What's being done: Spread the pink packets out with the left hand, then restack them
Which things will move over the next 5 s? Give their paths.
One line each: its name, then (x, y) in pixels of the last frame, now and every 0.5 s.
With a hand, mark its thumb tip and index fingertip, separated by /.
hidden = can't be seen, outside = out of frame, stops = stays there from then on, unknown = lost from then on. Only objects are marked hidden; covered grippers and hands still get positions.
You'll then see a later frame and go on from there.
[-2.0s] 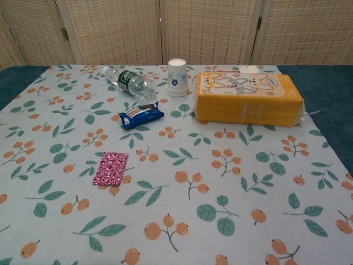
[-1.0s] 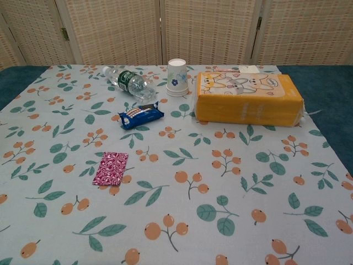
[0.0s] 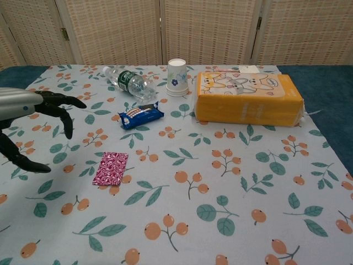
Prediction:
pink patterned packet: (110, 168) (110, 168) (110, 168) (109, 168) (104, 168) (102, 168) (102, 168) (101, 168) (95, 168) (82, 170) (74, 172)
pink patterned packet: (110, 169) (110, 169) (110, 169) (110, 169) (107, 169) (106, 169) (106, 169) (105, 169) (98, 169) (82, 171) (75, 173)
left robot hand: (50, 170)/(70, 139) (91, 159)/(93, 151) (114, 169)/(111, 160) (128, 176)/(122, 164) (115, 178)/(109, 165) (94, 173)/(90, 162) (129, 179)/(122, 165) (131, 182)/(123, 168) (122, 182)/(115, 167) (104, 179)/(99, 166) (91, 182)/(87, 167)

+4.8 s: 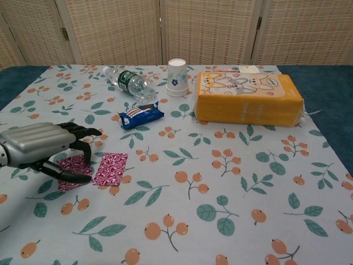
pink patterned packet: (74, 172) (73, 172) (71, 172) (65, 173) (59, 172) (58, 171) (57, 171) (53, 171) (37, 169) (30, 168) (30, 168)
pink patterned packet: (74, 173) (75, 172) (76, 172) (75, 172) (74, 172) (74, 172) (73, 172) (70, 172) (66, 173) stops
left robot hand: (92, 179)/(87, 165) (89, 186)/(87, 170) (87, 192)/(87, 174) (81, 193)/(80, 176) (65, 190)/(65, 174) (65, 187)/(64, 170) (71, 188)/(70, 171) (70, 191)/(68, 174) (52, 188)/(51, 173) (46, 182)/(44, 167) (33, 178)/(48, 148)

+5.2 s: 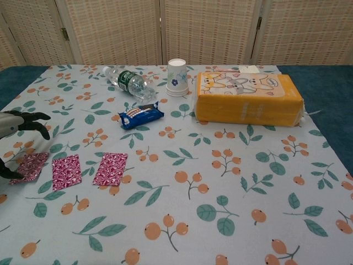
pink patterned packet: (30, 168) (30, 168) (30, 168) (30, 168) (30, 168) (30, 168) (30, 167) (34, 164) (40, 162) (65, 158) (96, 163)
left robot hand: (24, 177)/(48, 140) (18, 184)/(44, 146) (24, 185)/(46, 147) (23, 186)/(44, 149) (20, 188)/(40, 152) (20, 187)/(38, 153) (19, 185)/(36, 153) (21, 181)/(38, 149) (26, 179)/(43, 147) (51, 175)/(69, 142) (83, 180)/(100, 147)

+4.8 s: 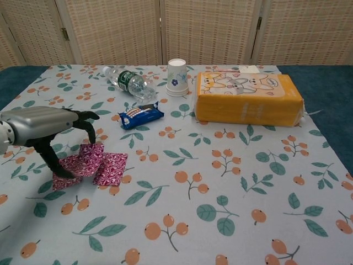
pink patterned packet: (89, 160) (106, 168) stops
pink patterned packet: (67, 172) (67, 172) (67, 172) (67, 172) (67, 172) (64, 170) (63, 169) (64, 169) (65, 165) (92, 160) (102, 166)
left robot hand: (75, 177)/(93, 144) (95, 185)/(111, 152) (93, 185)/(113, 147) (81, 186)/(103, 146) (66, 190)/(89, 149) (60, 187)/(81, 147) (55, 187)/(73, 150) (52, 187)/(71, 151) (52, 183)/(69, 149) (79, 177)/(95, 143) (90, 183)/(106, 150)

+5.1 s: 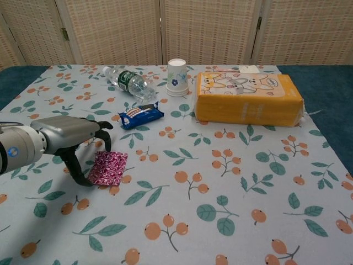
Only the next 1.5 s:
left robot hand: (93, 184)/(108, 151) (82, 174)/(100, 135) (76, 167)/(95, 126) outside

